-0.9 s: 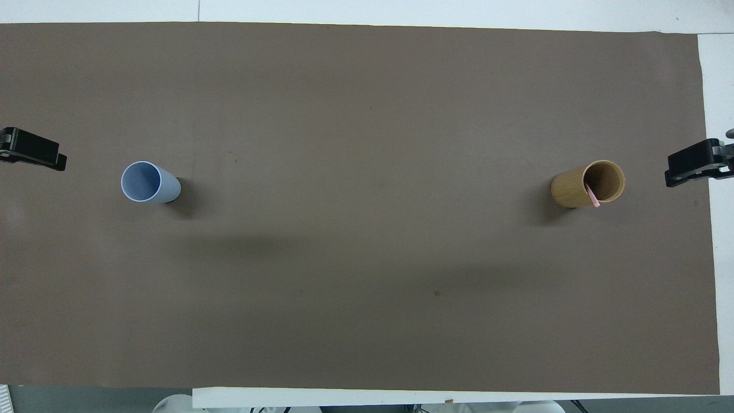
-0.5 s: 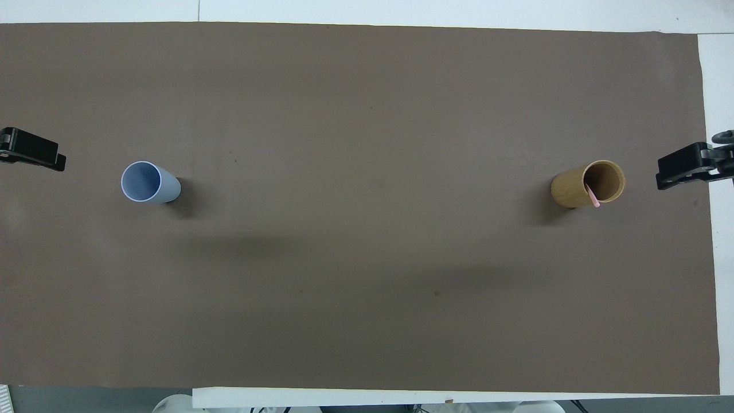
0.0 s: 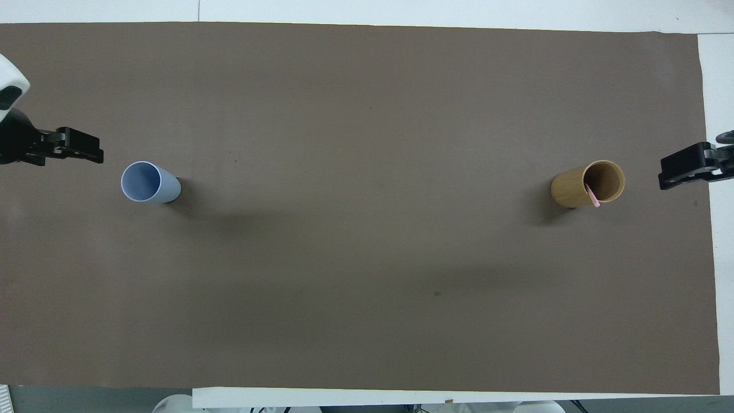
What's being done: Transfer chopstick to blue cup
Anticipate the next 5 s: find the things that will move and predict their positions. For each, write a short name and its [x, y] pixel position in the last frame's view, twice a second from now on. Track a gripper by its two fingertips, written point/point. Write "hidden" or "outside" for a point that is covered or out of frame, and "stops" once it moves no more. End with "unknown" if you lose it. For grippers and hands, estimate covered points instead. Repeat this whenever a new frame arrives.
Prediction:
blue cup: [150, 182] [150, 182] [151, 182] [187, 166] [288, 181] [344, 191] stops
pink chopstick: [587, 190] [587, 190] [587, 190] [587, 190] [587, 190] hidden hidden [588, 189] [588, 187] [610, 173] [543, 168]
robot's left gripper: [89, 153]/[32, 157] [138, 168]/[92, 170] [141, 180]/[107, 183] [142, 174]/[140, 174] [276, 183]/[275, 183] [329, 188]/[327, 189] [341, 180]/[308, 194] [299, 169]/[251, 188] [145, 147]/[83, 154] [72, 157]/[7, 161] [65, 159]/[0, 161]
robot's right gripper: outside/[665, 183] outside/[666, 186] outside/[666, 188] [730, 189]/[659, 190] [658, 173]/[601, 173] [605, 194]/[567, 196] [602, 208]/[576, 210] [600, 209]/[589, 210] [606, 211]/[599, 211] [646, 203]/[639, 203] [577, 181]/[568, 181]

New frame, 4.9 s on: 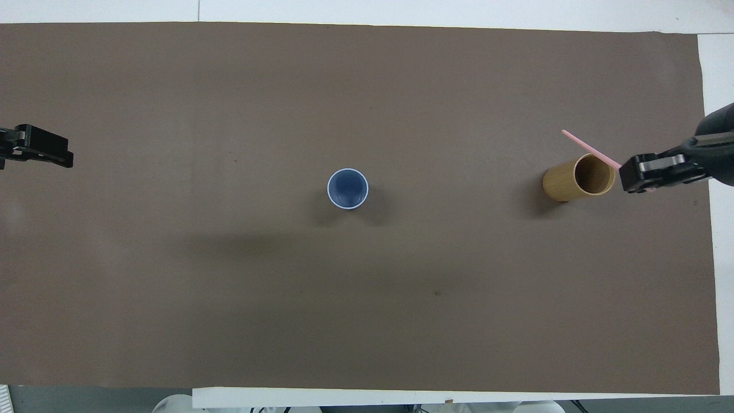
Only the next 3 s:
pink chopstick: [596, 154] [386, 210] [331, 209] stops
robot's left gripper: [64, 159]/outside [65, 159]/[0, 161] [64, 159]/outside [65, 164]/[0, 166] [37, 166]/outside [41, 166]/outside [50, 166]/outside
robot's right gripper: [627, 185]/[619, 186] [395, 225]/[386, 221] [322, 223]/[316, 218] [325, 217]/[320, 212] [340, 219]/[329, 210] [395, 190]/[351, 159] [601, 161]/[543, 149]

